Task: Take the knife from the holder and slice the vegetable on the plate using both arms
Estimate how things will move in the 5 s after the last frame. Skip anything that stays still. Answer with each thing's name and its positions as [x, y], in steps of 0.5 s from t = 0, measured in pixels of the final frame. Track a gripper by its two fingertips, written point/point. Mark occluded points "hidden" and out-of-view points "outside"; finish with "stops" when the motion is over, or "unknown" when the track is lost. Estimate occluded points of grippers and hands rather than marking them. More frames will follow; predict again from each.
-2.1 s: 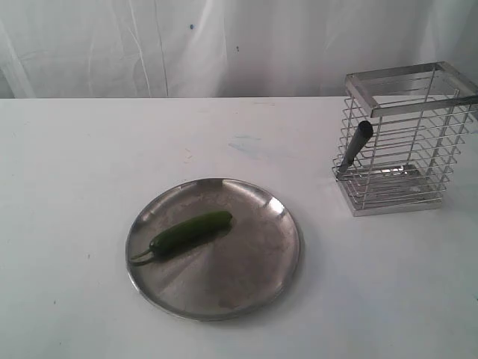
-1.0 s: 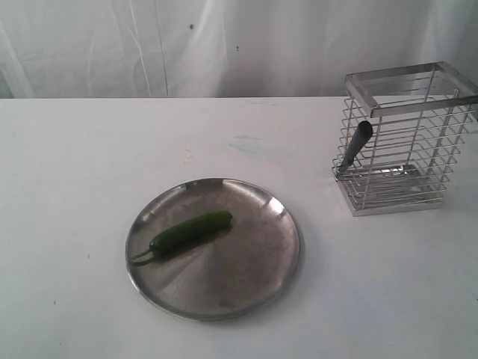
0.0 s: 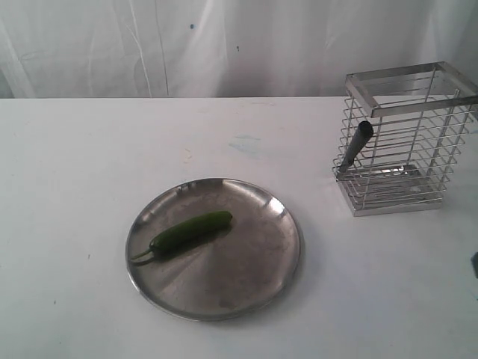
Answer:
black knife: [355, 148] [355, 148] [355, 148] [353, 148] [348, 148] [344, 148] [347, 116] [334, 108] [258, 200] [217, 222] [229, 192]
wire knife holder: [403, 141] [403, 141] [403, 141] [399, 138] [389, 133] [378, 127] stops
robot's right gripper: outside [466, 197]/[466, 197] [373, 162]/[390, 156] [331, 139]/[378, 134] [336, 149]/[356, 149] [345, 146]/[358, 145] [375, 119]/[390, 116] [356, 72]/[371, 70] [290, 199]/[301, 198] [260, 232]/[268, 232] [271, 199]/[280, 202]

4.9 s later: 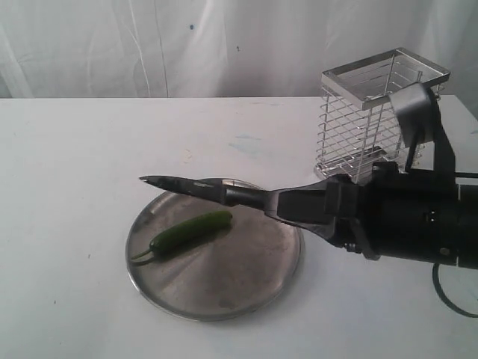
black knife: [223, 194] [256, 186] [252, 146] [232, 145] [228, 167] [228, 192] [234, 208] [231, 231] [240, 243] [261, 225] [304, 249]
robot's left gripper: outside outside [150, 228]/[152, 228] [261, 254]/[263, 255] [260, 220]/[262, 220] [245, 220]/[247, 220] [243, 219]/[246, 219] [243, 218]/[246, 218] [223, 202]/[226, 202] [221, 203]/[224, 203] [220, 207]/[222, 208]
robot's right gripper: [263, 202]/[272, 205] [282, 195]/[292, 198] [278, 153]/[287, 158] [263, 147]/[273, 151] [254, 175]/[263, 178] [251, 206]/[260, 208] [255, 243]/[264, 243] [248, 273]/[256, 274] [261, 266]/[270, 269] [285, 254]/[295, 256] [324, 291]/[335, 296]

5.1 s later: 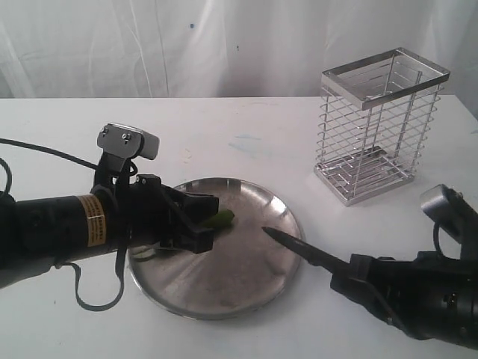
black knife: [314, 257] [297, 246] [286, 245] [277, 260] [272, 269] stops
robot's left gripper: [220, 207]/[222, 208] [221, 208]/[223, 208] [224, 218]/[226, 219] [224, 218]/[226, 219] [224, 227]/[226, 229] [225, 228]/[227, 230] [250, 264]/[252, 266] [253, 267]/[255, 269] [248, 277]/[250, 278] [253, 289]/[255, 291] [265, 293]/[266, 294]
robot's right gripper: [327, 284]/[338, 290] [310, 263]/[320, 270] [286, 297]/[296, 304] [272, 303]/[292, 316] [265, 284]/[289, 299] [291, 306]/[316, 317] [272, 309]/[294, 324] [259, 303]/[279, 321] [257, 302]/[276, 320] [255, 305]/[274, 323] [256, 306]/[272, 321]

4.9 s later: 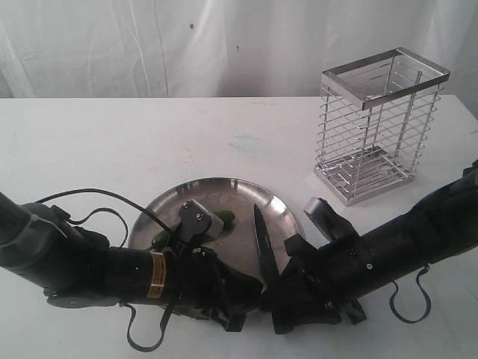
black knife: [272, 269] [274, 266] [277, 263] [277, 264] [276, 267] [274, 270] [267, 274] [274, 274] [279, 274] [280, 274] [300, 294]
round metal plate: [215, 248] [215, 248] [215, 248] [216, 248] [218, 248] [219, 248] [219, 248] [226, 245] [233, 243] [235, 242] [231, 236]
green vegetable: [190, 231] [190, 231] [190, 231] [190, 231] [191, 230] [191, 229] [191, 229] [199, 225] [209, 223] [211, 222] [210, 217]
robot's left gripper: [264, 293]/[266, 294] [269, 295]/[271, 297] [273, 292]/[275, 293] [269, 293]/[271, 295] [236, 240]/[238, 240] [237, 239]/[239, 240] [239, 236]/[241, 237] [244, 244]/[246, 245] [269, 248]/[270, 249] [270, 253]/[271, 254] [272, 262]/[274, 263]
robot's right gripper: [256, 305]/[273, 322] [259, 306]/[268, 314] [259, 304]/[267, 313] [261, 318]/[269, 326] [262, 320]/[270, 328] [262, 319]/[271, 327] [259, 315]/[274, 329] [260, 315]/[277, 331] [258, 312]/[279, 332] [254, 311]/[275, 333] [260, 313]/[268, 322]

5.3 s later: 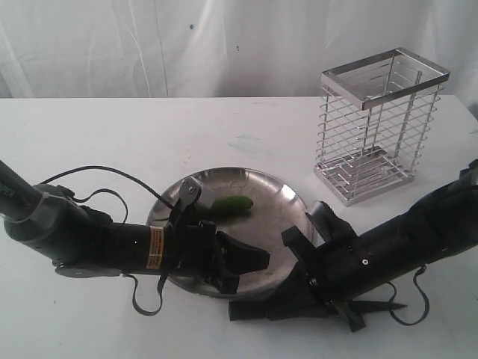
black knife: [315, 309] [315, 309] [315, 309] [315, 309] [315, 309] [318, 315] [322, 304] [296, 200] [251, 97] [238, 120] [220, 116]
round metal plate: [229, 232] [229, 232] [229, 232] [229, 232] [229, 232] [229, 229] [229, 219] [231, 209] stops
green vegetable: [209, 213] [209, 213] [209, 213] [209, 213] [209, 213] [210, 212] [208, 200] [203, 182] [200, 180] stops
robot's left gripper: [272, 263]/[274, 264] [266, 242]/[267, 243] [158, 154]/[161, 155] [149, 157]/[151, 158] [156, 161]/[158, 162] [156, 161]/[158, 162] [156, 161]/[159, 162] [156, 161]/[159, 162] [139, 163]/[141, 164] [132, 155]/[135, 156] [132, 155]/[135, 156]
robot's right gripper: [264, 318]/[265, 318] [274, 308]/[274, 308] [291, 324]/[292, 322] [280, 327]/[297, 290] [281, 328]/[294, 289] [283, 334]/[295, 298] [283, 305]/[288, 290] [260, 198]/[267, 182] [244, 98]/[258, 98] [248, 113]/[254, 123] [206, 110]/[220, 105]

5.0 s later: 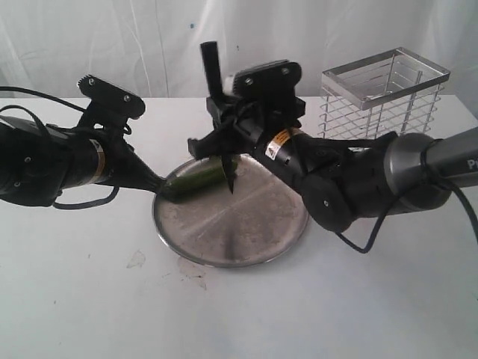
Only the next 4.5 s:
black knife: [220, 116] [217, 165] [238, 191] [255, 194] [249, 203] [244, 207] [240, 199] [240, 198] [240, 211] [240, 229]
round metal plate: [231, 209] [231, 209] [231, 209] [231, 209] [231, 209] [231, 209] [231, 209] [231, 209] [229, 226] [228, 252]
green vegetable: [199, 180] [199, 180] [199, 180] [199, 180] [199, 180] [199, 180] [199, 180] [199, 180] [197, 190] [193, 209]
robot's left gripper: [132, 155]/[135, 156] [89, 148]/[92, 149] [106, 157]/[108, 157] [114, 165]/[116, 165] [111, 156]/[114, 157] stops
robot's right gripper: [206, 110]/[220, 105] [209, 178]/[210, 164] [214, 193]/[213, 179] [239, 189]/[239, 176] [227, 217]/[221, 204] [234, 232]/[227, 217] [217, 197]/[218, 197] [213, 240]/[213, 240] [214, 282]/[214, 282] [203, 320]/[203, 320]

